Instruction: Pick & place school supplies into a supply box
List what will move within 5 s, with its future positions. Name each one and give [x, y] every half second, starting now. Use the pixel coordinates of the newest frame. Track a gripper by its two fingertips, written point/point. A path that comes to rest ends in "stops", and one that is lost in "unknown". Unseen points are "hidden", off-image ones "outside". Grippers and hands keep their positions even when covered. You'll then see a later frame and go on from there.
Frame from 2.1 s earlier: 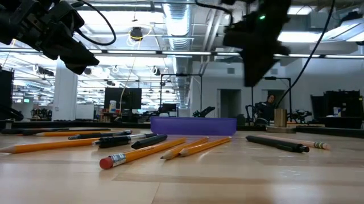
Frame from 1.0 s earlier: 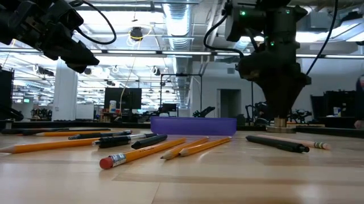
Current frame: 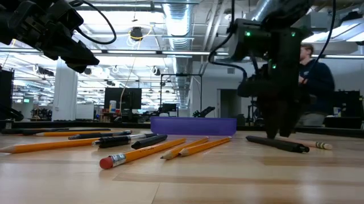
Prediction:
tan wooden pencil: [293, 141] [298, 141] [309, 141] [306, 140] [293, 137] [280, 134] [283, 133] [292, 133] stops
robot's right gripper: [275, 143]/[287, 142] [280, 148]/[289, 147] [281, 146]/[282, 146] [279, 139]/[279, 139] [268, 118]/[268, 118] [225, 91]/[225, 91] [220, 87]/[220, 87] [271, 100]/[271, 100] [288, 114]/[288, 114] [295, 125]/[298, 124] [298, 130]/[302, 127]

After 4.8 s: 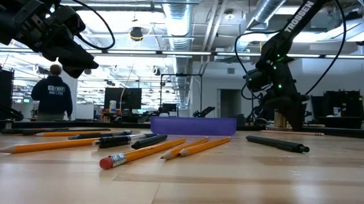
tan wooden pencil: [292, 133] [292, 133] [292, 133] [291, 131] [284, 125] [278, 119] [267, 111] [270, 129] [272, 133] stops
robot's right gripper: [297, 130]/[301, 128] [296, 130]/[300, 127] [300, 139]/[303, 136] [297, 139]/[298, 138] [296, 139]/[296, 139] [287, 125]/[287, 125] [278, 108]/[278, 108] [274, 109]/[274, 109] [271, 111]/[271, 111] [262, 114]/[265, 115] [277, 139]/[279, 138]

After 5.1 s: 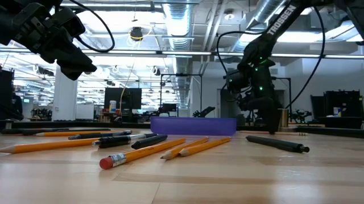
tan wooden pencil: [272, 133] [272, 133] [253, 113] [217, 95] hidden hidden hidden hidden hidden hidden hidden
robot's right gripper: [277, 140]/[279, 139] [274, 136]/[274, 136] [252, 112]/[252, 112] [217, 94]/[217, 94] [200, 102]/[200, 102] [203, 85]/[205, 87] [228, 75]/[237, 80] [236, 72]/[252, 76] [250, 102]/[269, 107] [257, 122]/[277, 125] [269, 157]/[288, 156]

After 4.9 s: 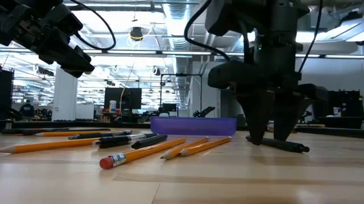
black click pen: [278, 144] [281, 144] [283, 143] [281, 143] [280, 138] [275, 136] [252, 120] [217, 88] [204, 99] [197, 108] hidden
robot's left gripper: [93, 68]/[87, 64] [93, 69]/[87, 65] [93, 69]/[87, 65] [93, 69]/[87, 65] [91, 74]/[85, 70] [91, 76]/[85, 72] [91, 76]/[85, 72] [92, 74]/[86, 70] [103, 57]/[98, 51] [106, 56]/[103, 51] [108, 54]/[105, 49]
robot's right gripper: [267, 156]/[287, 156] [278, 155]/[284, 154] [279, 154]/[281, 154] [275, 152]/[275, 152] [269, 137]/[269, 137] [268, 136]/[269, 137] [246, 120]/[247, 120] [213, 89]/[214, 89] [197, 95]/[198, 95] [196, 111]/[197, 111] [194, 109]/[196, 109]

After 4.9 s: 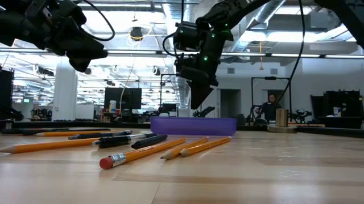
robot's left gripper: [107, 54]/[104, 48] [110, 53]/[108, 48] [114, 53]/[111, 48] [115, 82]/[114, 81] [104, 108]/[105, 109] [96, 121]/[98, 123] [93, 130]/[95, 131] [97, 126]/[99, 128] [110, 116]/[112, 118] [100, 119]/[101, 121] [103, 122]/[104, 124]
robot's right gripper: [193, 109]/[195, 109] [212, 92]/[214, 90] [226, 50]/[229, 53] [216, 32]/[217, 36] [215, 50]/[216, 54] [216, 49]/[217, 52] [216, 50]/[217, 53] stops

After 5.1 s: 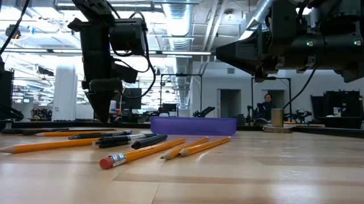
robot's left gripper: [102, 122]/[104, 124] [102, 122]/[103, 124] [103, 121]/[104, 123] [103, 121]/[104, 123] [103, 121]/[104, 123] [97, 123]/[100, 127] [96, 131]/[98, 134] [98, 128]/[101, 133] [98, 130]/[99, 131] [100, 130]/[100, 130] [102, 130]/[102, 130]

